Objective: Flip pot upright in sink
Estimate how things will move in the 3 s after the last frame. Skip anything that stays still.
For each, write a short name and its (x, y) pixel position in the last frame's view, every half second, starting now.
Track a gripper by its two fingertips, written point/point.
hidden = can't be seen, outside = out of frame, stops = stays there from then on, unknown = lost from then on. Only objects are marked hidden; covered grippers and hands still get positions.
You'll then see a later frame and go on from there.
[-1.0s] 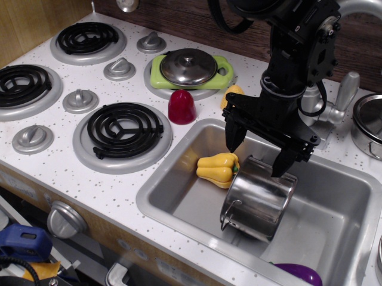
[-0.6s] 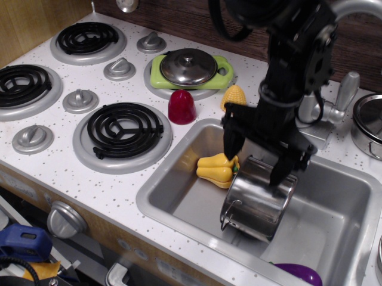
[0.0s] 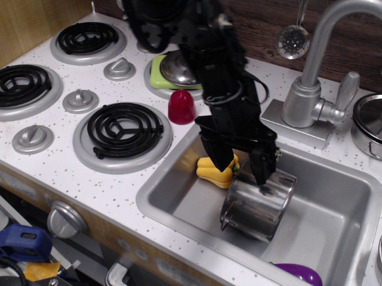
steel pot: (258, 200) (258, 200) (258, 200) (265, 201) (264, 205) (245, 203) (232, 204)
black robot gripper: (223, 171)/(261, 184) (222, 171)/(258, 175) (233, 180)/(273, 181) (248, 188)/(281, 186) (262, 193)/(284, 197) (254, 195)/(271, 203) (240, 199)/(263, 208)

